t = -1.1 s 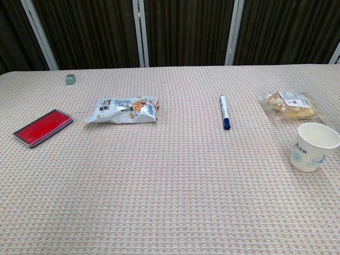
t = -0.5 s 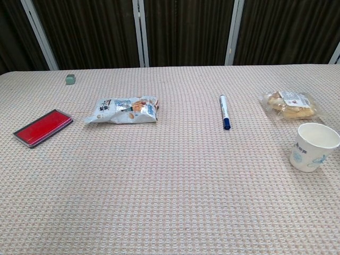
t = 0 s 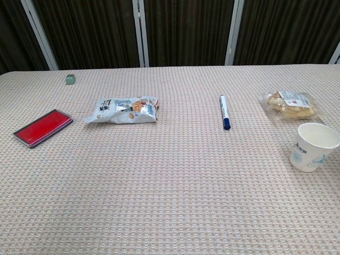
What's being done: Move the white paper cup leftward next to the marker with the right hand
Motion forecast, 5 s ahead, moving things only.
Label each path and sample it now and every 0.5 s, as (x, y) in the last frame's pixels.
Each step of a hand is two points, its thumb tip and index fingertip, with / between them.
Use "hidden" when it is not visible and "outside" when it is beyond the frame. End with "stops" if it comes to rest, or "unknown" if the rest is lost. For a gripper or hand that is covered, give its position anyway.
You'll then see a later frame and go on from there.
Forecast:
white paper cup: (313, 147) (313, 147) (313, 147) (312, 148) (312, 147) (307, 145) (288, 130) (291, 135) (296, 133) (297, 133) (300, 135)
right hand: outside (339, 137)/(320, 102) (334, 152)/(311, 116) (325, 155)/(305, 123) (318, 149)/(303, 124) (311, 140)/(306, 127) (294, 126)/(291, 113) (297, 131)/(296, 119) (316, 140)/(306, 102) (298, 143)/(289, 113) (288, 144)/(285, 125)

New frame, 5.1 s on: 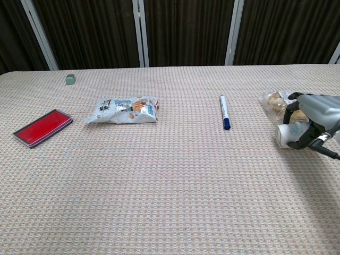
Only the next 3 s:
white paper cup: (300, 135) (274, 120) (259, 117) (265, 130) (268, 132) stops
right hand: (287, 144)/(285, 126) (263, 122)/(266, 105) (249, 115)/(256, 98) (262, 129)/(270, 112) (287, 120)/(298, 93) (306, 88)/(323, 49) outside

